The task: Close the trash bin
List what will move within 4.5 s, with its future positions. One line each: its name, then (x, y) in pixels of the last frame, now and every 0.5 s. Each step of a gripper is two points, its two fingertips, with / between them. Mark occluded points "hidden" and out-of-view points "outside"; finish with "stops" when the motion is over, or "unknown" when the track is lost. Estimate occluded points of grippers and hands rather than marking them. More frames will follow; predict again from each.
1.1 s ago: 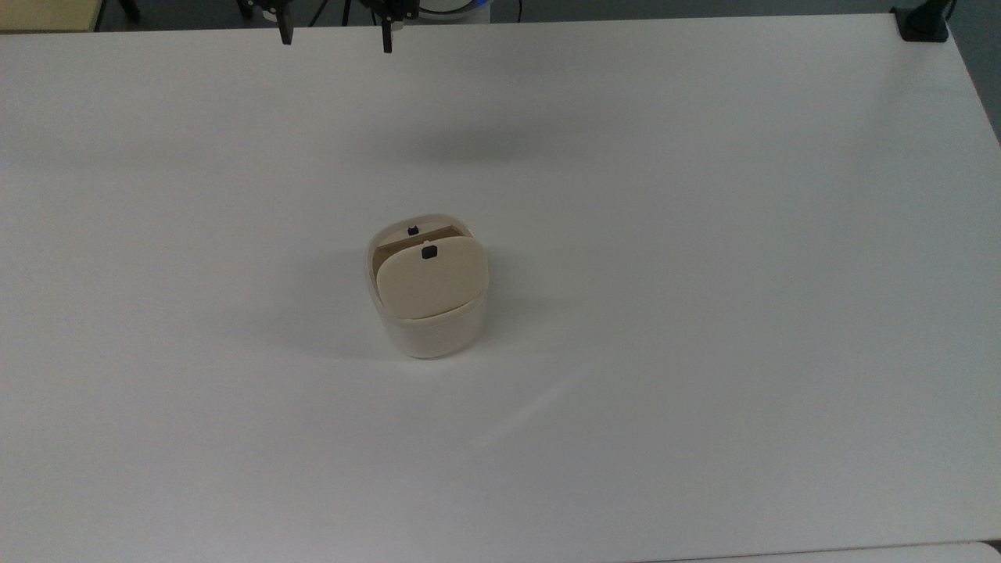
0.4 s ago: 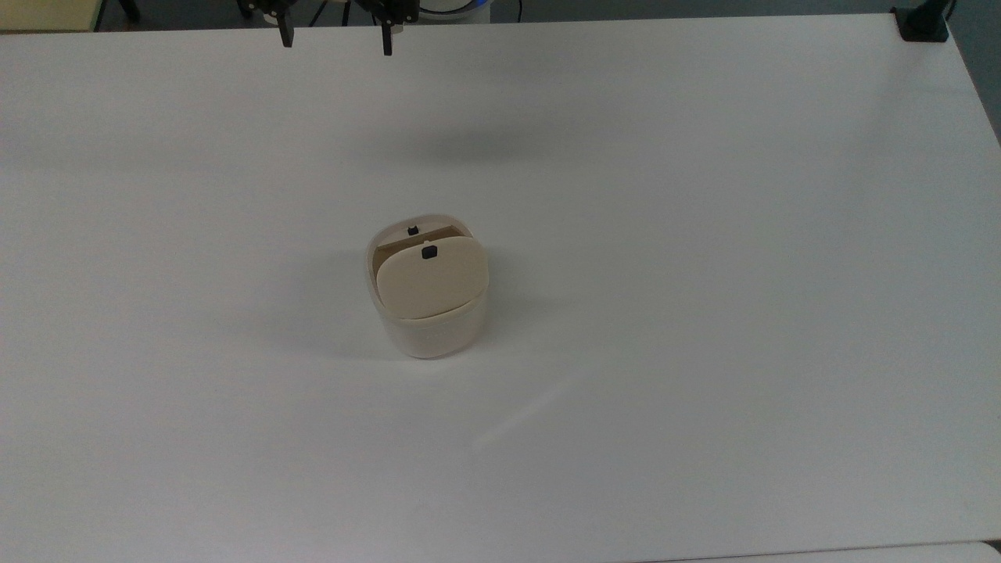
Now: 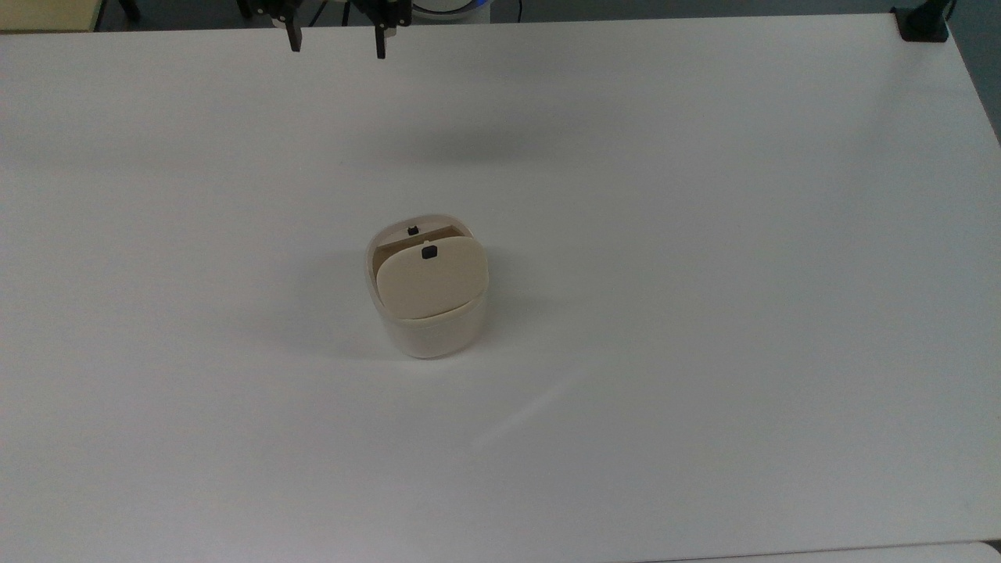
gripper: (302, 51)/(381, 57) (346, 90)/(355, 90) (382, 188)/(392, 188) (432, 278)/(441, 277) (433, 259)/(441, 259) (426, 246)/(434, 245) (426, 255)/(433, 254) (406, 240)/(417, 240) (348, 105)/(363, 106) (322, 38)/(369, 43)

